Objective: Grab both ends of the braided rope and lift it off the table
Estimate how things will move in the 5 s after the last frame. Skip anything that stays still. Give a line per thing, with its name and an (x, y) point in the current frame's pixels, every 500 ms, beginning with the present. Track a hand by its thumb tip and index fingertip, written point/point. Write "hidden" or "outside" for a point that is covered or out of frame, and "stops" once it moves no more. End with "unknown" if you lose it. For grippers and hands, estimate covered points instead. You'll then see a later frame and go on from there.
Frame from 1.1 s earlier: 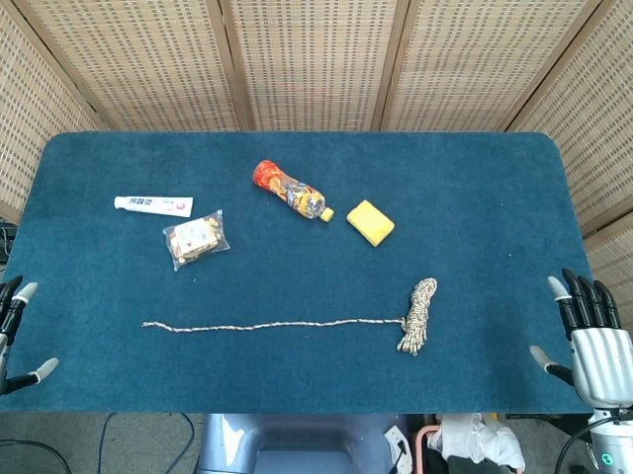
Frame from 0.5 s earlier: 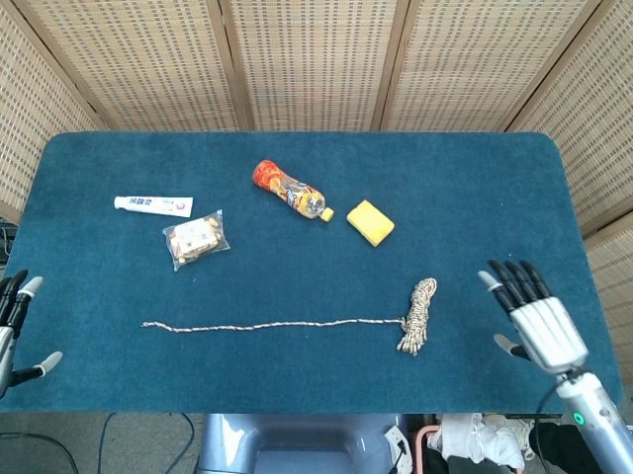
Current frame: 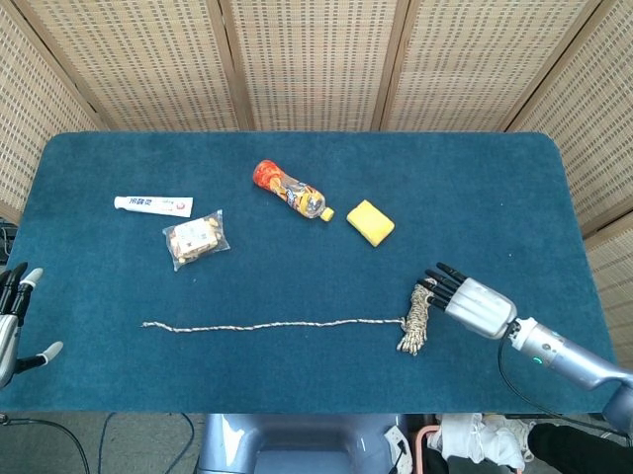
beige braided rope: (354, 320) (354, 320) (354, 320) (351, 320) (347, 320) (345, 321) (345, 321) (345, 321) (345, 321) (340, 319) (314, 301)
left robot hand: (61, 344)/(42, 270) (65, 341)/(46, 268) (68, 340)/(51, 267) (94, 337)/(86, 266) (149, 333)/(155, 299) (178, 332)/(182, 316) (181, 332)/(184, 324) (183, 333)/(185, 327) (184, 333)/(185, 329) (179, 323)/(180, 319) (162, 303)/(163, 299)
right robot hand: (435, 308)/(420, 284) (417, 316)/(402, 303) (413, 319)/(400, 309) (409, 319)/(396, 308) (403, 318)/(389, 308) (401, 320)/(387, 309) (401, 320)/(386, 309) (401, 322)/(387, 311) (402, 322)/(387, 311) (398, 319)/(382, 306) (370, 300)/(355, 283)

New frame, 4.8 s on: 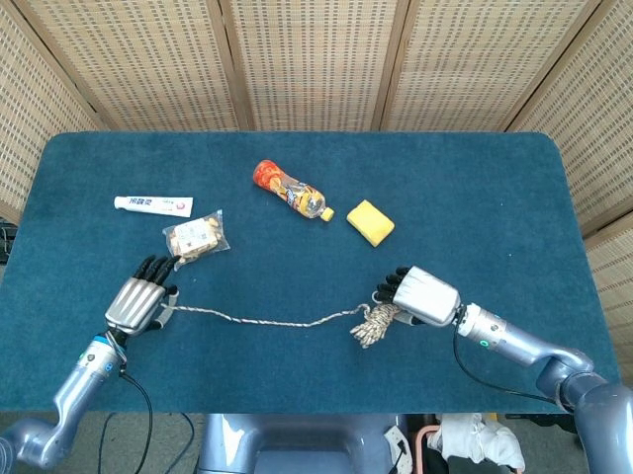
beige braided rope: (332, 316) (287, 280) (260, 254) (264, 255) (266, 262) (271, 264) (268, 257) (252, 247) (258, 223) (283, 205) (285, 209)
left robot hand: (171, 309)/(172, 305) (148, 294)/(149, 290) (145, 294)/(147, 290) (179, 308)/(181, 303) (223, 265)/(224, 259) (259, 202)/(261, 196) (250, 151)/(250, 146) (208, 139)/(207, 134) (206, 180)/(206, 175) (190, 248)/(191, 243) (184, 275)/(185, 270)
right robot hand: (394, 315)/(376, 300) (336, 277)/(323, 258) (297, 248)/(289, 227) (291, 247)/(286, 227) (288, 266)/(280, 247) (285, 283)/(274, 263) (280, 292)/(269, 271) (274, 277)/(266, 255) (279, 245)/(275, 219) (305, 212)/(306, 188) (316, 208)/(318, 186)

